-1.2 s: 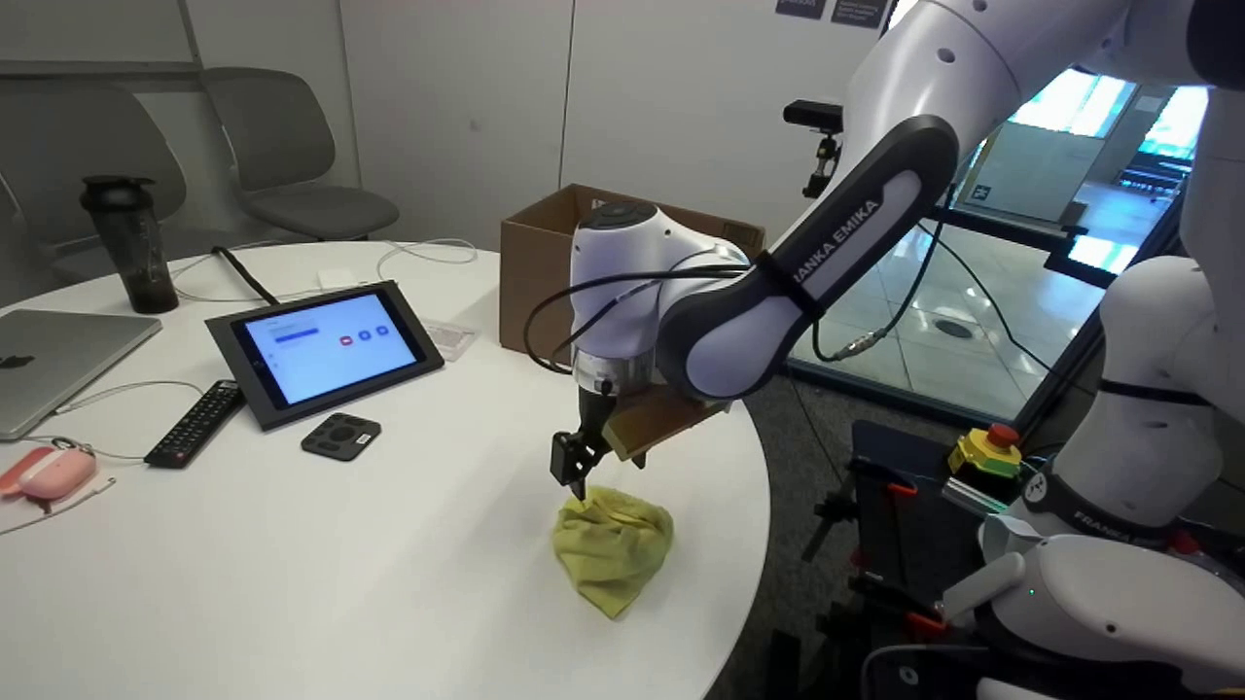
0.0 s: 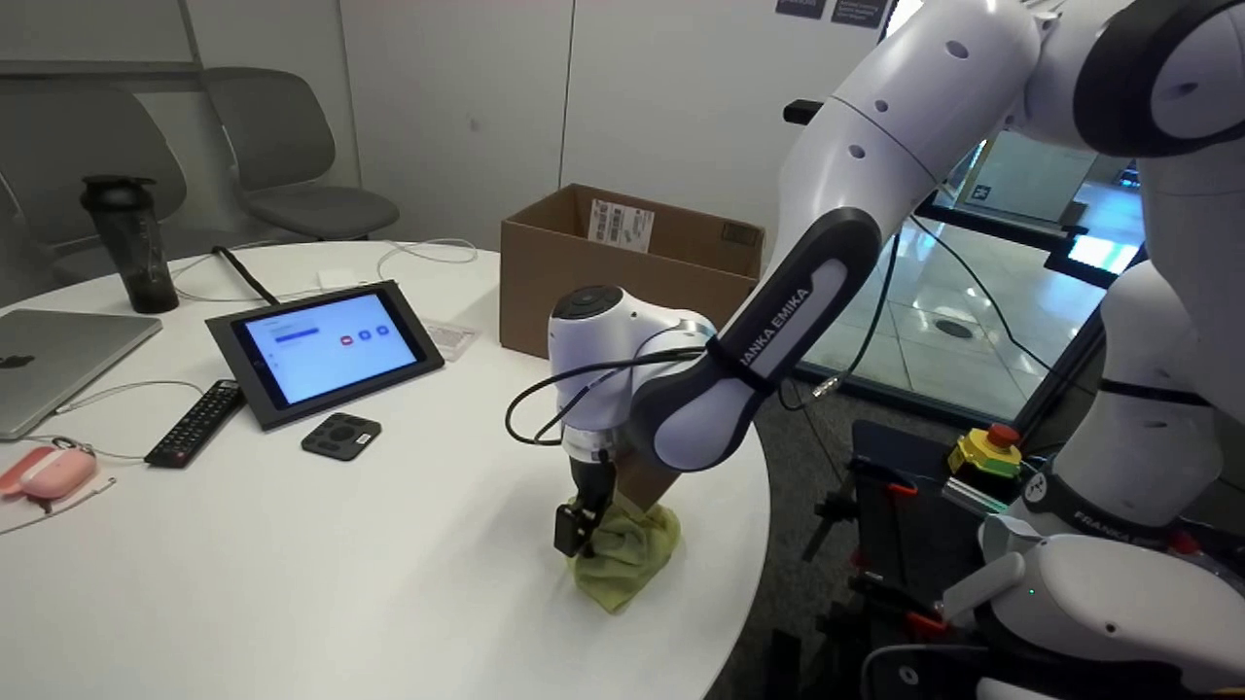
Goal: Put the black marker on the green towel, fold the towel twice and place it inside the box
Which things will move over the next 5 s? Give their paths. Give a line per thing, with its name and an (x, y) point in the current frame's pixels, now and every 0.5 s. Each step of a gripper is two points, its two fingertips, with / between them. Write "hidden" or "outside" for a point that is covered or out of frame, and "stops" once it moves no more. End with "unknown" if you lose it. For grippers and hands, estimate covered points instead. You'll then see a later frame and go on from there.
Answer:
green towel: (619, 550) (622, 547) (623, 537) (615, 494) (598, 391) (594, 298) (597, 220) (609, 206) (646, 212) hidden hidden
gripper: (626, 511)/(588, 555) (622, 522)/(593, 556) (610, 529)/(602, 538) (598, 506)/(597, 506) (578, 400)/(577, 400) (584, 278)/(583, 278) (591, 209)/(590, 208) (617, 196)/(616, 195) (652, 201)/(643, 198) (660, 214)/(626, 202) (647, 195)/(601, 181)

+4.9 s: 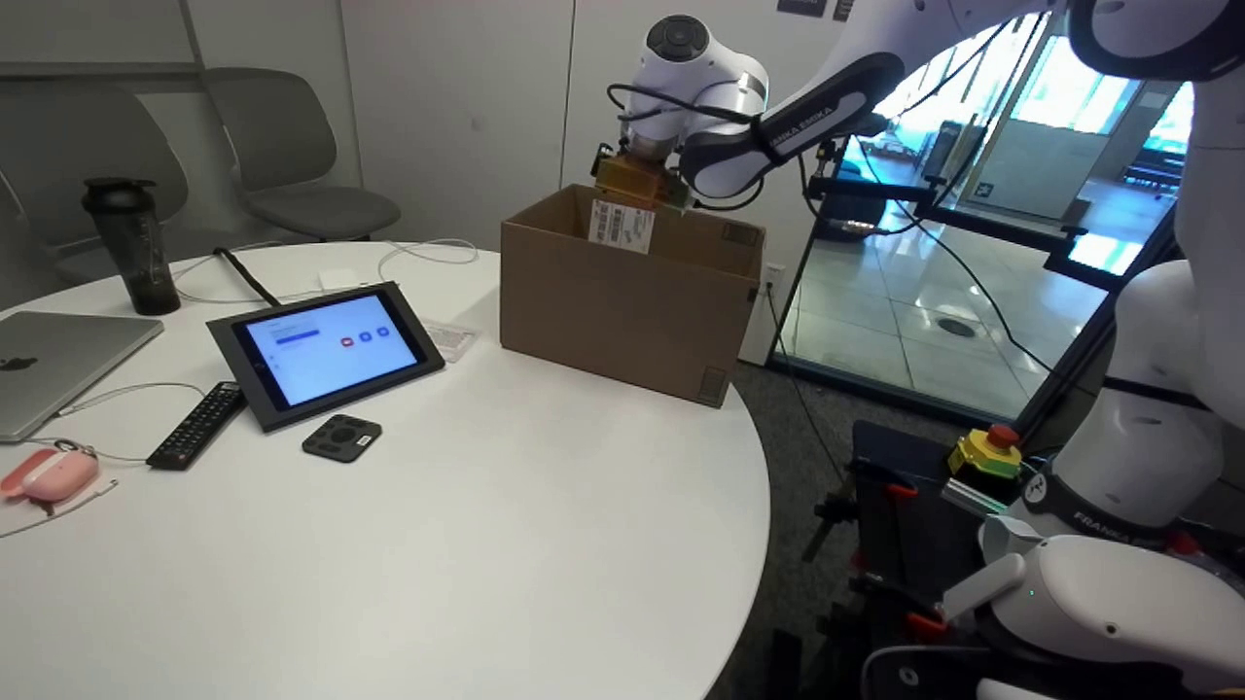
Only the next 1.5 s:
gripper: (652, 200)/(607, 187) (619, 187)/(565, 173) (637, 232)/(578, 222) (702, 238)/(657, 247)

